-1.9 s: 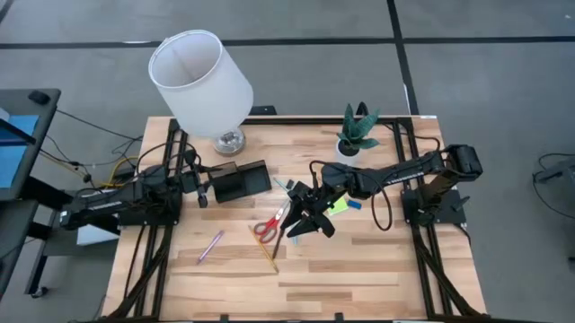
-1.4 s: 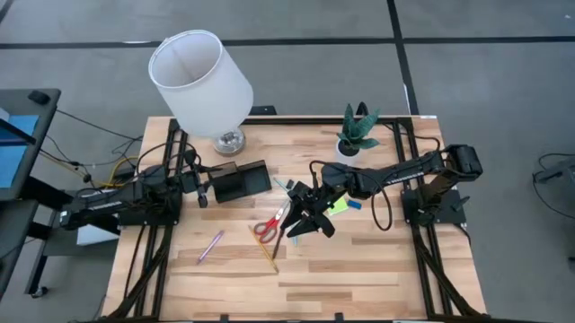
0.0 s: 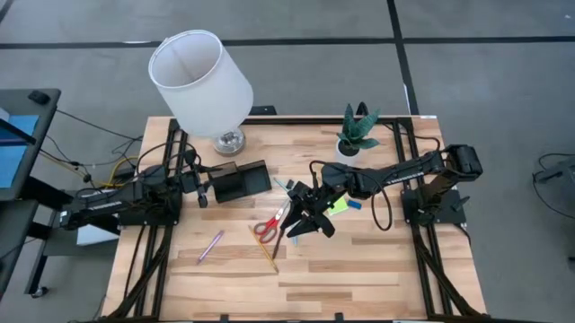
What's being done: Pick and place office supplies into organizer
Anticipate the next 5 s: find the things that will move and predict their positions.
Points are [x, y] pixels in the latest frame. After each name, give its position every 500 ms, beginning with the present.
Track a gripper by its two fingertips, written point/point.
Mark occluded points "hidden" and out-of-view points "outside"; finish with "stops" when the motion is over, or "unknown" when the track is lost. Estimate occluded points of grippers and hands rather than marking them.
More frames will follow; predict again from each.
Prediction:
robot's left gripper: [223, 170]/[225, 176] [223, 170]/[225, 176] [223, 170]/[225, 176] [225, 177]/[225, 183] [224, 174]/[225, 177] [224, 172]/[224, 175] [213, 158]/[214, 168] [203, 145]/[206, 156] [228, 155]/[231, 165] stops
robot's right gripper: [286, 236]/[280, 229] [286, 236]/[280, 229] [287, 235]/[283, 231] [280, 228]/[277, 221] [271, 214]/[270, 206] [272, 214]/[270, 203] [299, 201]/[295, 186] [325, 186]/[328, 173] [310, 196]/[314, 186] [313, 207]/[316, 199] [308, 214]/[312, 205]

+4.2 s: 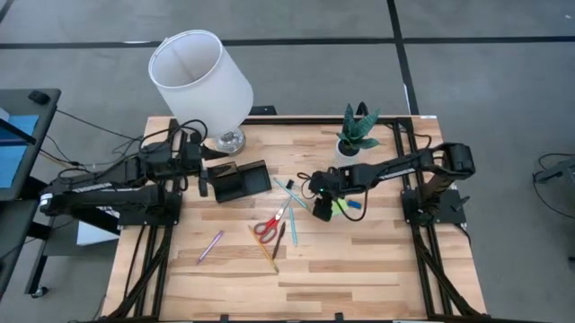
teal pen: [291, 194] [291, 194] [291, 194] [291, 194] [291, 194] [291, 194] hidden [281, 213] stops
yellow pencil: [263, 249] [263, 249] [263, 249] [263, 249] [263, 249] [263, 249] [262, 250] [254, 263] [240, 279] [233, 287] [229, 290]
robot's left gripper: [229, 154]/[231, 165] [228, 153]/[231, 164] [228, 153]/[231, 164] [228, 154]/[231, 164] [228, 155]/[231, 166] [228, 154]/[230, 165] [228, 154]/[230, 165] [228, 154]/[230, 164] [243, 174]/[244, 185] [273, 196]/[273, 207] [293, 207]/[293, 217]
robot's right gripper: [315, 203]/[318, 194] [312, 210]/[316, 202] [308, 215]/[312, 207] [309, 212]/[313, 207] [309, 212]/[312, 207] [310, 212]/[313, 208] [311, 212]/[311, 211] [308, 212]/[308, 212] [311, 213]/[311, 213] [311, 209]/[311, 209] [312, 203]/[312, 203]

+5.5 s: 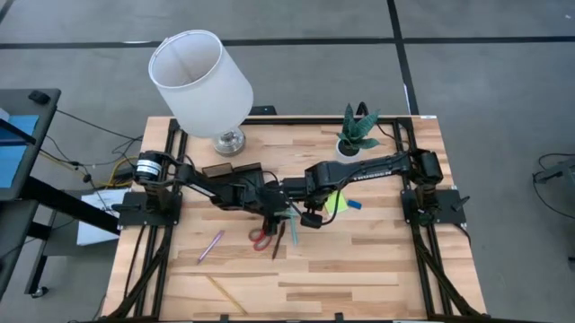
teal pen: [280, 214] [280, 214] [280, 212] [268, 193] [229, 163] [199, 156] hidden hidden hidden hidden hidden
robot's left gripper: [290, 208]/[290, 218] [288, 208]/[288, 218] [288, 212]/[288, 213] [289, 203]/[289, 203] [232, 165]/[232, 165] [214, 165]/[215, 166] [198, 165]/[198, 165] [203, 170]/[203, 170] [209, 168]/[206, 171] [214, 161]/[210, 166] [224, 162]/[223, 169]
robot's right gripper: [312, 203]/[312, 203] [311, 203]/[311, 203] [311, 203]/[311, 203] [308, 206]/[308, 206] [308, 208]/[308, 208] [304, 201]/[304, 201] stops

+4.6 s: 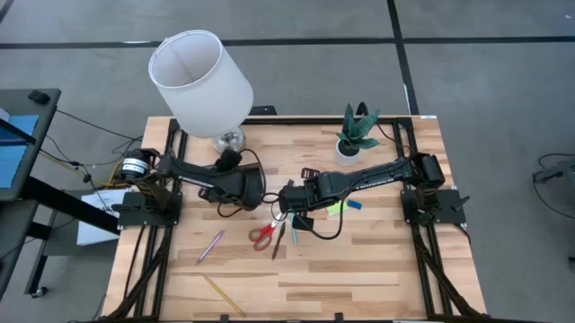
robot's left gripper: [216, 161]/[213, 166] [222, 164]/[223, 171] [208, 183]/[213, 188] [211, 236]/[214, 241] [211, 235]/[215, 240] [216, 237]/[220, 242] [210, 240]/[214, 244] [216, 238]/[220, 242] stops
robot's right gripper: [299, 199]/[299, 199] [299, 198]/[299, 198] [296, 190]/[296, 190] [280, 228]/[280, 228] [276, 235]/[276, 235] [275, 235]/[275, 235] [275, 235]/[275, 235] [273, 235]/[273, 235] [273, 234]/[273, 234] [271, 229]/[271, 229] [269, 235]/[269, 234]

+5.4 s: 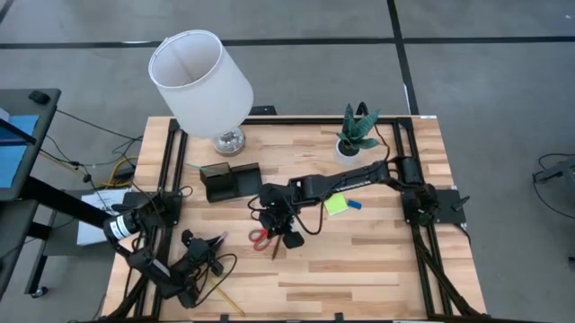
purple pen: [214, 246] [205, 222] [191, 189] hidden hidden hidden hidden hidden hidden hidden hidden
robot's left gripper: [222, 237]/[223, 238] [216, 201]/[217, 202] [196, 177]/[197, 178] [208, 175]/[208, 176] [211, 168]/[212, 170] [210, 171]/[210, 175] [209, 167]/[210, 173] [231, 175]/[231, 183] [221, 178]/[223, 186] [223, 191]/[225, 198] [250, 215]/[253, 221]
robot's right gripper: [268, 240]/[268, 240] [264, 250]/[264, 250] [264, 253]/[264, 253] [259, 252]/[259, 252] [260, 252]/[260, 252] [261, 250]/[261, 250] [262, 250]/[261, 250] [277, 244]/[277, 244] [297, 208]/[297, 208] [320, 154]/[320, 153] [313, 200]/[313, 200]

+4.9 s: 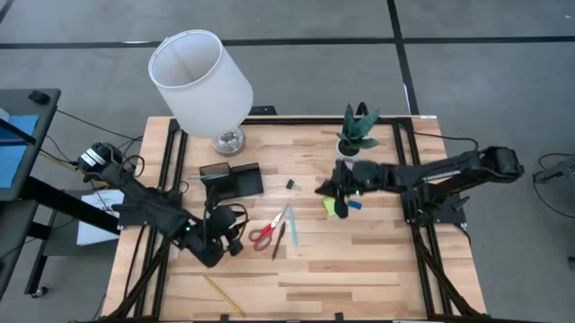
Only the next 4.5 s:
robot's left gripper: [247, 212]/[250, 219] [253, 212]/[256, 218] [248, 244]/[248, 251] [243, 245]/[243, 252] [241, 249]/[241, 256] [240, 265]/[238, 273] [236, 264]/[235, 271] [232, 261]/[230, 268] [232, 262]/[230, 269] [228, 284]/[226, 291]
robot's right gripper: [314, 192]/[314, 192] [307, 222]/[307, 222] [301, 218]/[301, 218] [301, 220]/[301, 220] [289, 229]/[288, 225] [272, 242]/[271, 238] [270, 239]/[269, 234] stops

